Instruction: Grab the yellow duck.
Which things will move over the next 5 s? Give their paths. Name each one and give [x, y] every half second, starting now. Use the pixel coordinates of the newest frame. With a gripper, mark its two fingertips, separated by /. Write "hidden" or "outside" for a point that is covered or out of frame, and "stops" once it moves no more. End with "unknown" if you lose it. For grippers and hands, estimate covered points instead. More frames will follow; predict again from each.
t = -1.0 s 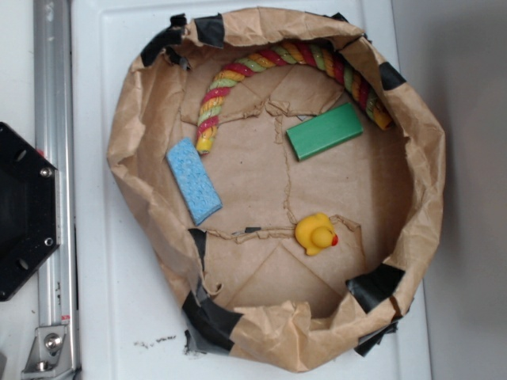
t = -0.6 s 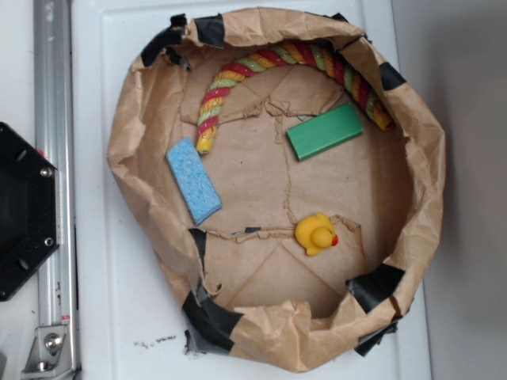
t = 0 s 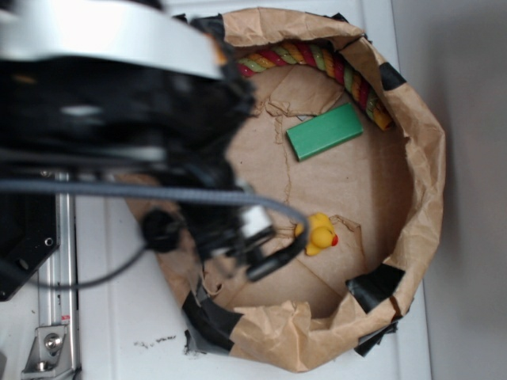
yellow rubber duck: [316, 234] [316, 234] [316, 234] [316, 234] [316, 234] [317, 238] [317, 243] hidden hidden [309, 245] [309, 245]
black robot gripper: [238, 249]/[208, 162] [319, 231]/[292, 153] [323, 232]/[298, 156] [329, 235]/[304, 162] [334, 248]/[310, 179] [338, 261]/[315, 199] [328, 281]/[312, 226] [313, 287]/[300, 230] [303, 277]/[285, 211] [318, 247]/[294, 176] [327, 260]/[307, 197]

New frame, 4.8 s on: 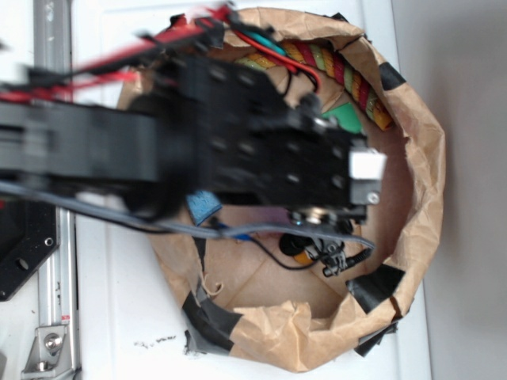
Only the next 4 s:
black robot gripper: [325, 254]/[303, 190] [331, 268]/[312, 208] [322, 276]/[304, 215] [329, 280]/[315, 226] [317, 284]/[309, 242] [306, 286]/[302, 256] [290, 281]/[286, 252] [286, 257]/[279, 227] [285, 211]/[276, 180]

